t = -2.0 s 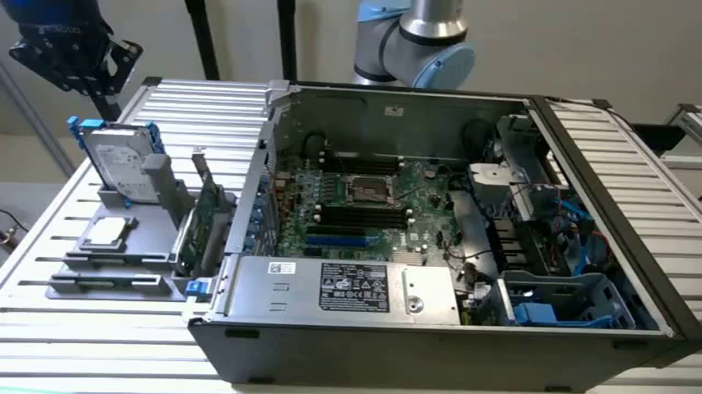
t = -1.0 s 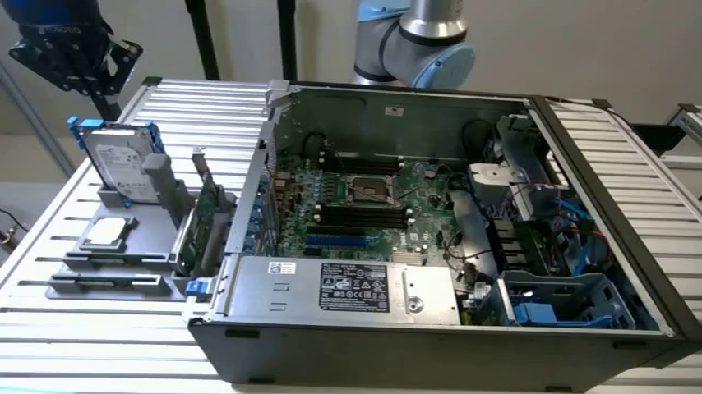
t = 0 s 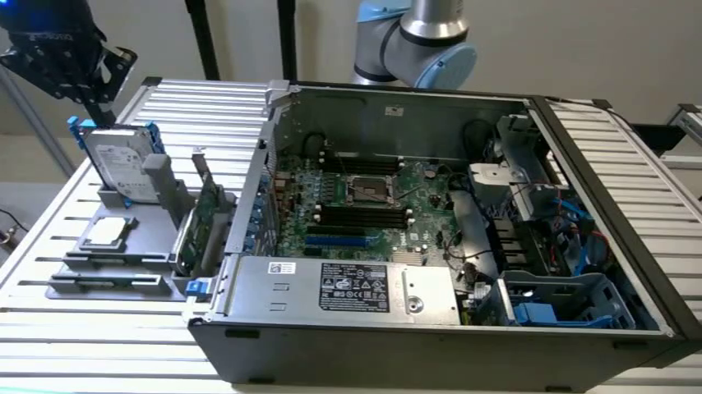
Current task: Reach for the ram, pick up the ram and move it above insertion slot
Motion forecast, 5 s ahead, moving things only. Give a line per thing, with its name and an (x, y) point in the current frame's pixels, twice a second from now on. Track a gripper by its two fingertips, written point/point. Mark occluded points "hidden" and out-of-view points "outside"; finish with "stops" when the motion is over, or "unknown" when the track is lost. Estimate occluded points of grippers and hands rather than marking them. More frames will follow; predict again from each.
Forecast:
gripper: (111, 122)/(111, 122) (103, 134)/(103, 134) (95, 148)/(95, 148) (87, 164)/(87, 164) (81, 176)/(81, 176) (73, 180)/(73, 180) (68, 181)/(68, 181) stops

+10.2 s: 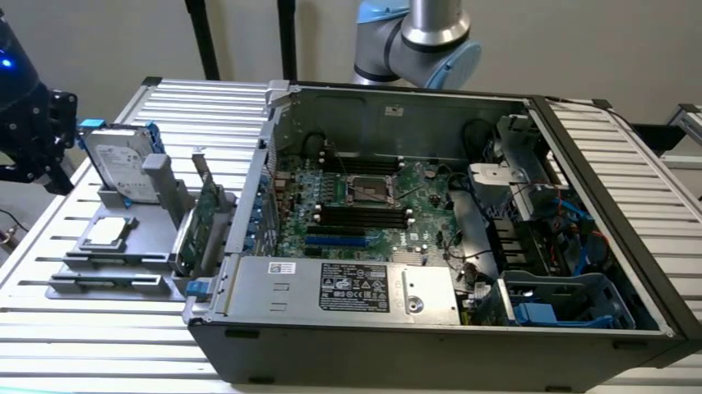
gripper: (64, 190)/(64, 190) (64, 191)/(64, 191) (66, 190)/(63, 193) (72, 185)/(58, 200) (74, 189)/(59, 207) (75, 197)/(61, 215) (77, 205)/(63, 223) (80, 210)/(66, 229) (84, 216)/(70, 235) (87, 222)/(73, 240) (90, 227)/(77, 245)

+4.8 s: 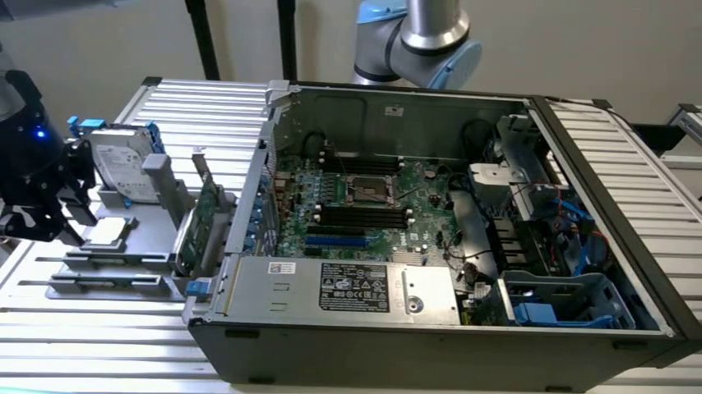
gripper: (88, 225)/(76, 243) (91, 230)/(78, 249) (93, 236)/(81, 254) (95, 241)/(83, 259) (96, 246)/(84, 264) (97, 250)/(85, 269) (99, 254)/(87, 273) (100, 258)/(89, 276) (103, 260)/(92, 279) (105, 263)/(94, 282) (107, 265)/(97, 284)

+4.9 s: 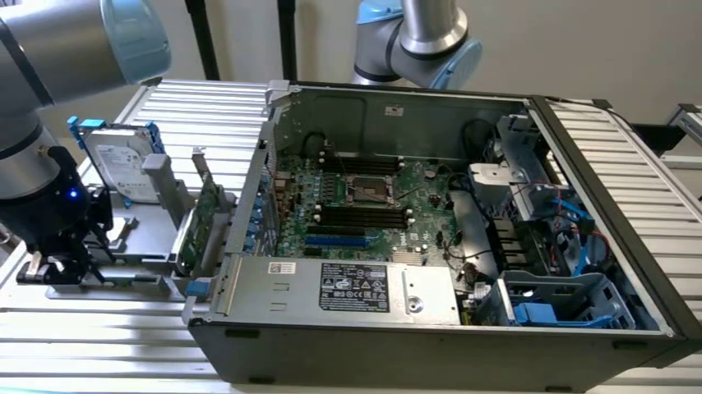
gripper: (106, 265)/(96, 284) (109, 267)/(99, 286) (111, 270)/(102, 288) (115, 272)/(106, 291) (117, 274)/(108, 293) (115, 279)/(111, 289) (114, 283)/(113, 285) (114, 283)/(113, 285) (113, 282)/(112, 284) (111, 280)/(110, 282) (109, 277)/(108, 279)

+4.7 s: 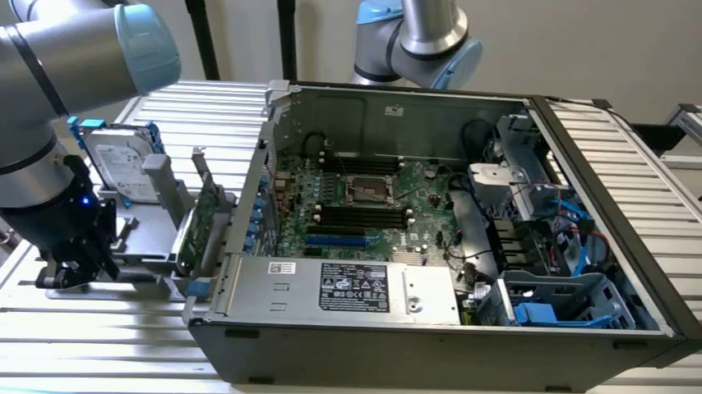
green RAM stick: (103, 277) (98, 271) (93, 264) (85, 254) (79, 244) (73, 233) (72, 220) (76, 207) (84, 192) (100, 179) (116, 166)
gripper: (110, 279)/(109, 281) (108, 275)/(107, 277) (103, 267)/(102, 269) (96, 257)/(95, 259) (91, 246)/(90, 248) (87, 234)/(86, 236) (85, 221)/(83, 224) (86, 207)/(85, 210) (97, 192)/(96, 195) (113, 177)/(112, 179) (134, 165)/(132, 167)

